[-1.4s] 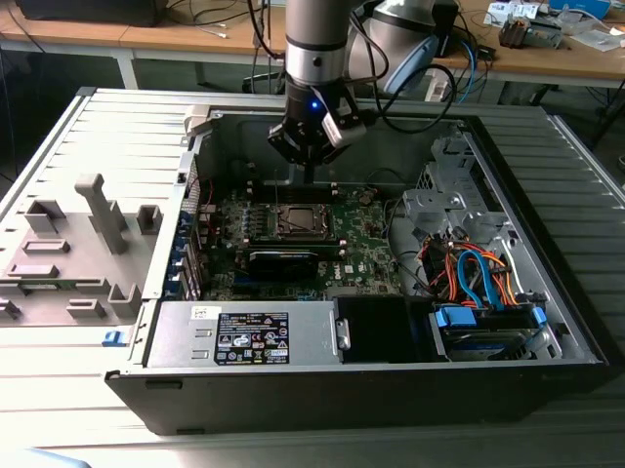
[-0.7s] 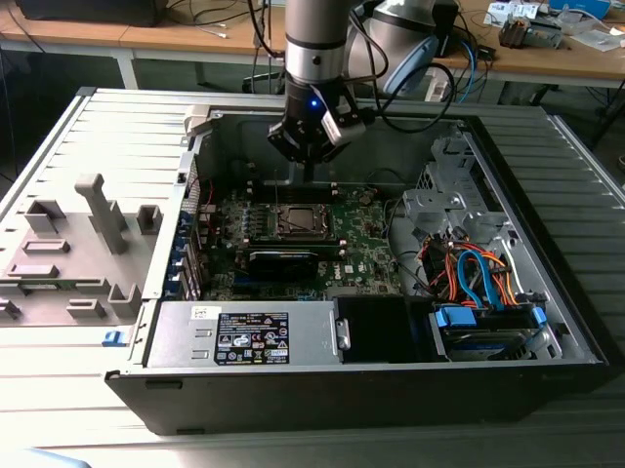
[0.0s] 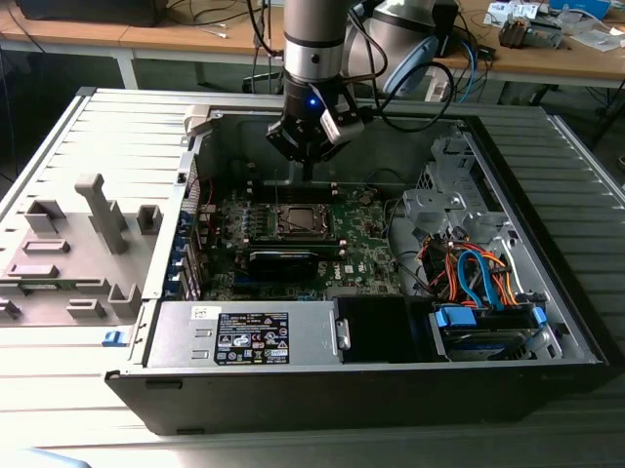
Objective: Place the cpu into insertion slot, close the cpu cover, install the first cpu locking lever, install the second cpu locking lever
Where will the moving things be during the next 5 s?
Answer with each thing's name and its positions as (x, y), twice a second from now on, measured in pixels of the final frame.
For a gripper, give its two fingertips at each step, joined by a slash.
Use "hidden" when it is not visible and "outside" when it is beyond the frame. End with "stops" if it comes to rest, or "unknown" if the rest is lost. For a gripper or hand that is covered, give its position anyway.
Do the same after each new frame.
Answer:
gripper: (307, 179)/(307, 179) (307, 178)/(306, 178) (304, 176)/(304, 176) (296, 174)/(296, 174) (289, 173)/(289, 173) (283, 173)/(283, 173) (279, 173)/(279, 173) (274, 173)/(274, 173) (272, 173)/(271, 173) stops

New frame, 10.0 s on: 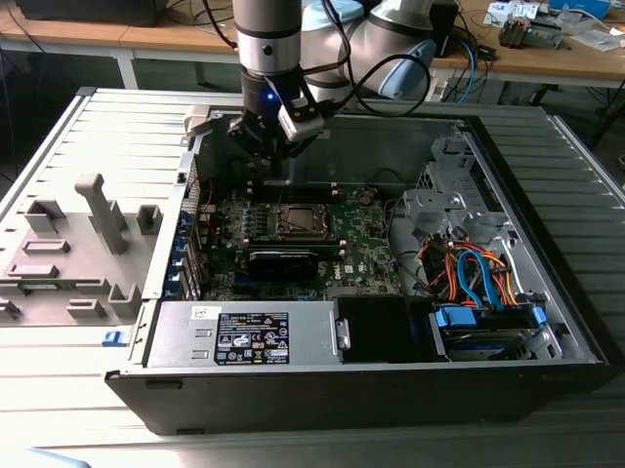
metal cpu locking lever: (282, 189) (287, 192) (292, 194) stops
gripper: (277, 177)/(277, 177) (280, 177)/(280, 177) (282, 178)/(281, 178) (282, 179)/(282, 179) (282, 180)/(282, 180) (282, 181)/(282, 181) (283, 183)/(282, 183) (283, 186)/(283, 186) stops

